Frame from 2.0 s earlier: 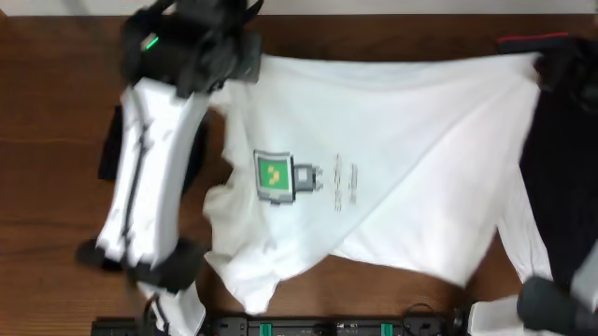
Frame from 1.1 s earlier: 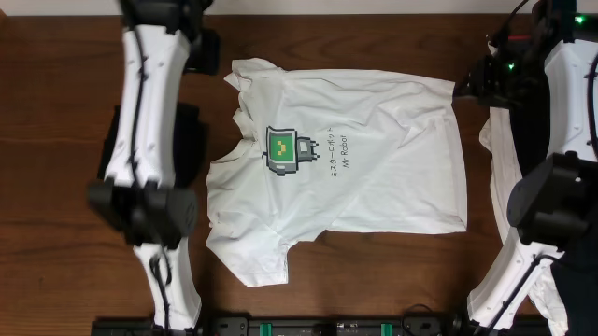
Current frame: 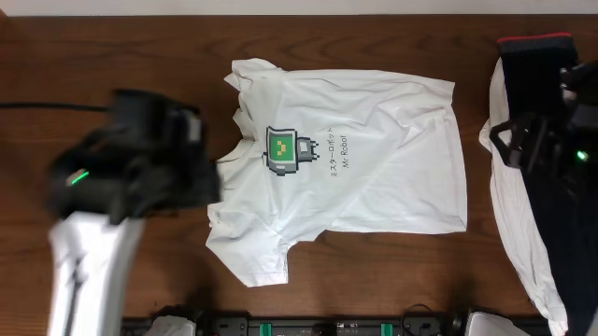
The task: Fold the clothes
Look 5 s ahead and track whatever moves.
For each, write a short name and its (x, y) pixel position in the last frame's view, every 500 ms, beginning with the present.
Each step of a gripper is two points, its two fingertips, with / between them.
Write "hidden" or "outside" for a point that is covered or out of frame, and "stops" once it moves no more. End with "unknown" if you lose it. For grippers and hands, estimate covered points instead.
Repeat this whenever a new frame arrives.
white T-shirt with robot print: (336, 163) (336, 163) (336, 163) (335, 160) (335, 158) (336, 160) (339, 163) (345, 167) (348, 169) (344, 168) (339, 168)
robot's left gripper: (196, 187)/(230, 184) (264, 248)/(290, 253) (278, 260)/(286, 262) (265, 256)/(266, 256) (257, 216)/(258, 216) (257, 215)/(258, 215) (257, 215)/(258, 215) (255, 217)/(258, 217) (255, 212)/(272, 214) (260, 198)/(261, 198) (223, 195)/(224, 195)
robot's right gripper: (488, 134)/(524, 144) (459, 157)/(490, 169) (458, 165)/(489, 177) (460, 166)/(490, 178) (433, 211)/(459, 225) (426, 229)/(444, 243) (441, 230)/(442, 231) (476, 232)/(476, 232) (478, 232)/(478, 232) (478, 231)/(478, 231) (481, 229)/(488, 232)

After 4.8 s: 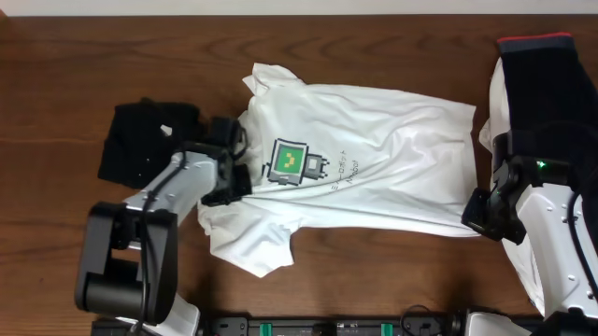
white T-shirt with robot print: (341, 167) (335, 169) (330, 172) (330, 172) (332, 173) (335, 175) (335, 175) (338, 173) (340, 173) (340, 172) (345, 159)
robot's left gripper: (231, 195)/(232, 195) (220, 200)/(221, 200) (236, 151)/(237, 150) (240, 158)/(241, 158) (205, 153)/(206, 152) (238, 122)/(242, 122) (276, 166)/(280, 166) (273, 177)/(277, 177) (271, 172)/(276, 173) (263, 184)/(272, 185) (262, 187)/(271, 188)
robot's right gripper: (483, 231)/(483, 231) (465, 206)/(475, 211) (440, 170)/(443, 171) (442, 165)/(444, 166) (461, 173)/(462, 174) (449, 123)/(454, 125) (445, 119)/(449, 121) (456, 93)/(459, 94) (438, 83)/(443, 86) (352, 103)/(355, 103) (359, 73)/(365, 73)

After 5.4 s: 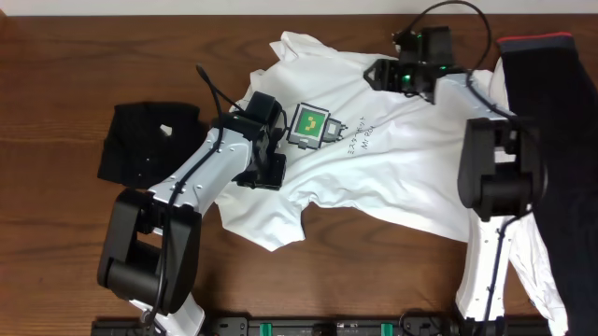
white T-shirt with robot print: (352, 143) (352, 143) (352, 143) (353, 146) (353, 155) (352, 160) stops
robot's left gripper: (260, 181)/(277, 183) (256, 187)/(272, 190) (229, 190)/(254, 194) (210, 189)/(235, 189) (202, 185)/(230, 183) (222, 193)/(247, 192) (230, 202)/(250, 202) stops
robot's right gripper: (367, 74)/(387, 77) (387, 94)/(413, 96) (338, 191)/(367, 176) (362, 210)/(368, 207) (352, 242)/(367, 232) (380, 209)/(409, 205) (438, 185)/(466, 200) (462, 166)/(485, 180) (465, 168)/(477, 175) (479, 177)/(479, 177) (494, 181)/(494, 181)

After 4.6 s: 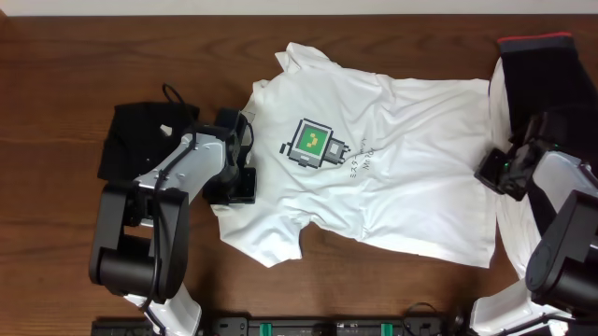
robot's left gripper: (229, 202)/(250, 202) (229, 202)/(250, 202) (229, 202)/(250, 202) (229, 202)/(250, 202) (229, 201)/(251, 202) (229, 201)/(251, 202) (229, 201)/(251, 202) (229, 201)/(250, 202) (237, 150)/(259, 151) (257, 115)/(276, 120) (257, 120)/(272, 125)
robot's right gripper: (484, 178)/(484, 178) (495, 183)/(495, 183) (505, 179)/(505, 179) (504, 169)/(515, 178) (498, 184)/(511, 196) (487, 194)/(491, 197) (512, 189)/(514, 191) (488, 196)/(496, 203) (423, 188)/(432, 190) (396, 216)/(396, 216) (400, 253)/(400, 253)

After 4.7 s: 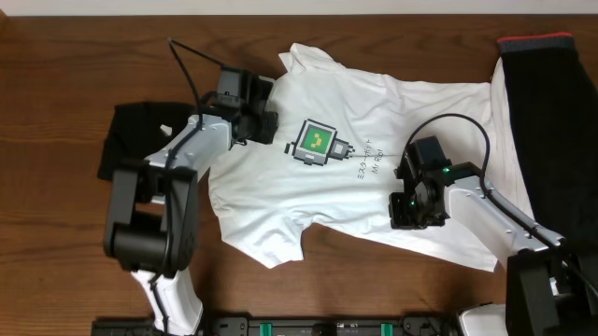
white T-shirt with robot print: (357, 161) (349, 157) (341, 153) (341, 153) (342, 160) stops
robot's left gripper: (259, 121)/(276, 126) (247, 114)/(263, 119) (235, 99)/(256, 103) (253, 114)/(272, 120) (249, 111)/(269, 118) (232, 97)/(258, 105) (247, 176)/(274, 180) (248, 228)/(270, 226) (243, 268)/(244, 267) (251, 246)/(258, 244) (256, 221)/(275, 216)
robot's right gripper: (398, 223)/(398, 223) (396, 266)/(396, 266) (382, 227)/(382, 227) (380, 219)/(380, 219) (384, 246)/(384, 246) (376, 230)/(377, 230) (406, 193)/(409, 194) (419, 160)/(424, 161) (413, 147)/(416, 148) (405, 156)/(407, 157) (402, 156)/(408, 157)

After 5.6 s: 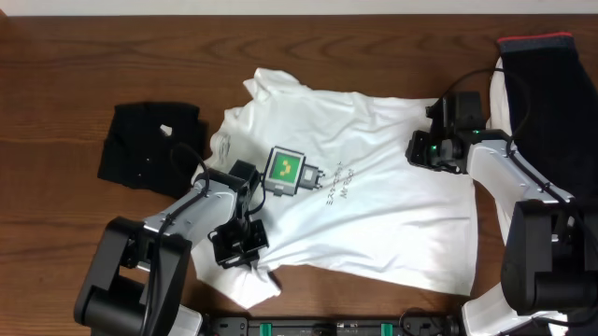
white T-shirt with robot print: (336, 188) (335, 189) (336, 189) (336, 189) (336, 189) (334, 188) (330, 185) (331, 184) (332, 184) (334, 174) (342, 166)
robot's left gripper: (254, 267)/(255, 267) (254, 269)/(255, 269) (254, 268)/(255, 268) (259, 215)/(273, 212) (248, 159)/(257, 160) (209, 158)/(217, 157) (201, 154)/(210, 153) (195, 148)/(220, 145) (233, 167)/(241, 167) (236, 164)/(245, 165) (228, 176)/(246, 176)
robot's right gripper: (407, 153)/(414, 155) (417, 147)/(419, 148) (448, 123)/(452, 126) (447, 112)/(459, 117) (421, 170)/(429, 173) (421, 197)/(426, 199) (444, 201)/(448, 204) (446, 166)/(457, 171) (423, 158)/(423, 158) (414, 128)/(414, 128) (418, 120)/(434, 127)

